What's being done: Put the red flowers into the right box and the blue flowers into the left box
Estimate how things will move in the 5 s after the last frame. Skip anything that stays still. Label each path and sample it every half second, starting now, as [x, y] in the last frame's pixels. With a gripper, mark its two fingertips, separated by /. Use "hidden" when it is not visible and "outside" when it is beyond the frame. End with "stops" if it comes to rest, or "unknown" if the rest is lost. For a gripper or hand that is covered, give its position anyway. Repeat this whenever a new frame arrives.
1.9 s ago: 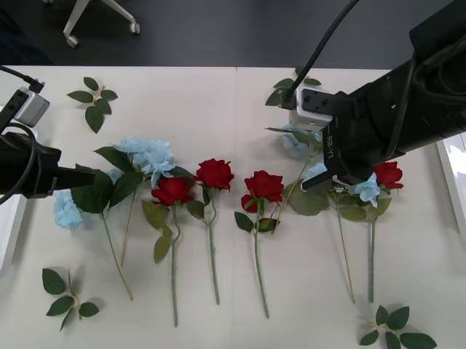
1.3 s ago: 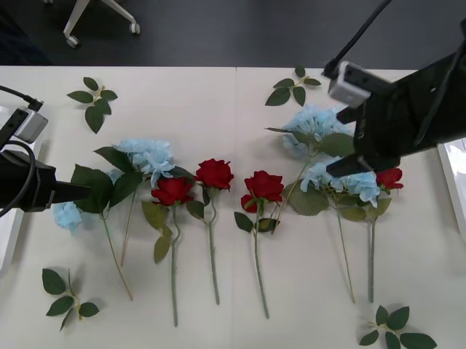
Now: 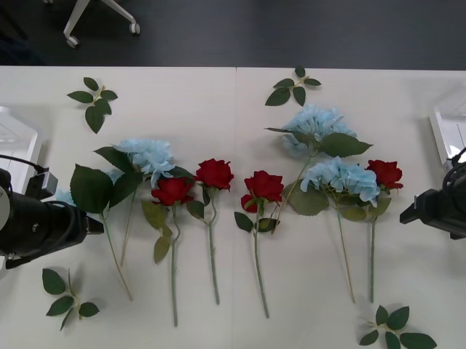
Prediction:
blue hydrangea: [98, 208] [103, 209] [109, 211] [110, 210] [101, 200] [97, 181] [84, 159] [26, 145] hidden hidden hidden
blue hydrangea: [141, 174] [141, 174] [141, 174] [140, 174] [123, 161] [119, 155] [124, 154] stops
red rose: [376, 211] [376, 211] [370, 212] [371, 211] [371, 210] [379, 204] [402, 190] [453, 164] hidden hidden hidden
robot's left gripper: [99, 229]/[56, 244] [119, 238]/[81, 253] [128, 248]/[90, 261] [123, 249]/[108, 253] [117, 241]/[117, 241] [106, 226]/[106, 226] [109, 203]/[108, 204] [18, 186]/[18, 186] outside outside outside
robot's right gripper: [405, 220]/[450, 235] [374, 226]/[412, 245] [365, 227]/[402, 240] [360, 233]/[397, 240] [358, 233]/[396, 240] [377, 223]/[389, 224] [405, 220]/[405, 220] outside outside outside outside

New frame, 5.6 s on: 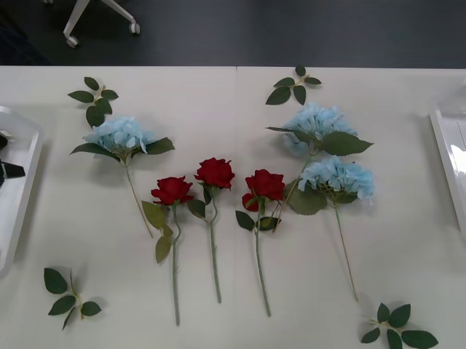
blue hydrangea: [124, 154] [124, 154] [124, 154] [124, 154] [124, 154] [126, 151] [129, 148] [85, 130] [45, 119] hidden hidden
robot's left gripper: [22, 173]/outside [97, 183]/[60, 200] [129, 178]/[94, 197] [151, 181]/[116, 196] [152, 180]/[119, 194] [137, 187]/[134, 188] [134, 185]/[134, 185] [106, 169]/[106, 169] [7, 161]/[7, 161] outside outside
robot's right gripper: outside outside [450, 135]/outside [385, 211]/[421, 204] [343, 236]/[376, 230] [341, 232]/[372, 228] [332, 228]/[360, 222] [323, 232]/[352, 226] [321, 234]/[350, 227] [329, 239]/[356, 232] [323, 242]/[348, 234]

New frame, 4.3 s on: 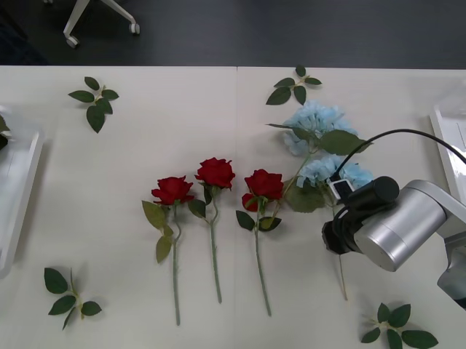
blue hydrangea: [328, 198] [328, 199] [327, 200] [338, 186] [373, 157] [324, 125] [240, 104] [145, 100] [73, 93] [44, 91] [40, 91]
robot's left gripper: outside outside outside outside [30, 202]/outside [85, 223]/[47, 227] [101, 235]/[82, 211] [91, 231]/[93, 192] [91, 231]/[98, 186] [118, 220]/[121, 177] [136, 214]/[137, 173]
robot's right gripper: [326, 238]/[354, 230] [325, 242]/[352, 233] [332, 239]/[340, 236] [334, 233]/[334, 233] [413, 201]/[413, 201] [359, 174]/[360, 174] [281, 161]/[281, 161] [187, 157]/[187, 156] [131, 146]/[131, 146] [99, 149]/[99, 149] [95, 145]/[95, 145]

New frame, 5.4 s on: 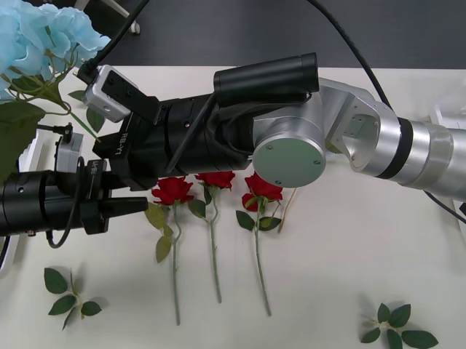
blue hydrangea: [39, 90] [38, 89] [40, 83] [20, 112] [6, 135] hidden hidden hidden hidden [22, 157] [25, 155]
robot's left gripper: [146, 201]/[146, 178] [151, 189]/[151, 189] [151, 189]/[151, 188] [124, 182]/[124, 182] [41, 195]/[41, 195] outside outside outside outside outside outside
robot's right gripper: [95, 145]/[95, 145] [95, 145]/[95, 145] [87, 165]/[103, 127] [83, 174]/[106, 120] [106, 168]/[127, 116] [231, 150]/[245, 115] [266, 150]/[305, 145] [249, 159]/[291, 165] [273, 161]/[313, 173] [282, 165]/[320, 176] [287, 168]/[324, 179]

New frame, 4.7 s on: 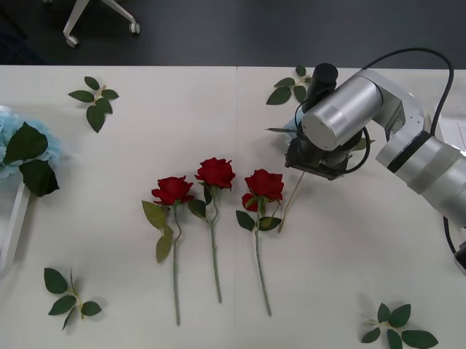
blue hydrangea: [22, 157] [26, 153] [29, 151] [29, 151] [29, 151] [29, 151] [29, 151] [29, 151] hidden hidden [29, 151]
blue hydrangea: [316, 147] [316, 147] [315, 146] [308, 131] [303, 111] [272, 92] [187, 81] [78, 107] [31, 127] [32, 128] [33, 112]
robot's left gripper: outside outside [42, 220]/[13, 216] [119, 216]/[83, 218] [162, 225]/[124, 218] [147, 197]/[119, 185] [138, 201]/[129, 175] [133, 211]/[131, 174] [146, 212]/[144, 175] [144, 199]/[144, 185] [142, 197]/[142, 197]
robot's right gripper: [289, 164]/[326, 176] [287, 174]/[324, 184] [296, 174]/[307, 177] [299, 174]/[300, 174] [318, 145]/[318, 145] [311, 138]/[311, 138] [232, 126]/[232, 126] [134, 142]/[134, 142] [80, 165]/[80, 165] [81, 164]/[81, 164] [80, 169]/[84, 156]

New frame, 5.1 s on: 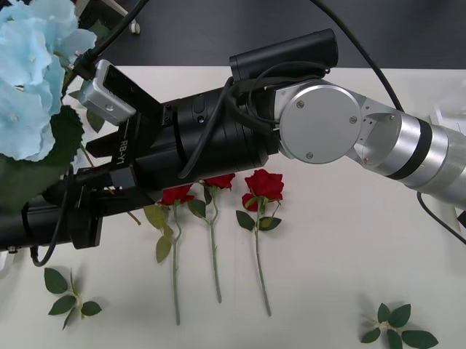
blue hydrangea: [34, 109] [13, 105] hidden hidden hidden hidden hidden hidden hidden hidden hidden
robot's left gripper: [142, 198]/[142, 198] [118, 193]/[118, 193] [41, 210]/[40, 210] outside outside outside outside outside [65, 215]/[21, 217] [110, 231]/[69, 225] [158, 245]/[118, 236]
robot's right gripper: [79, 175]/[86, 151] [72, 196]/[91, 134] [83, 192]/[100, 132] [231, 167]/[222, 126] [277, 203]/[289, 170] [295, 242]/[330, 226] [289, 260]/[331, 247] [274, 246]/[314, 235] [248, 239]/[287, 229] [237, 248]/[275, 237] [231, 249]/[269, 237]

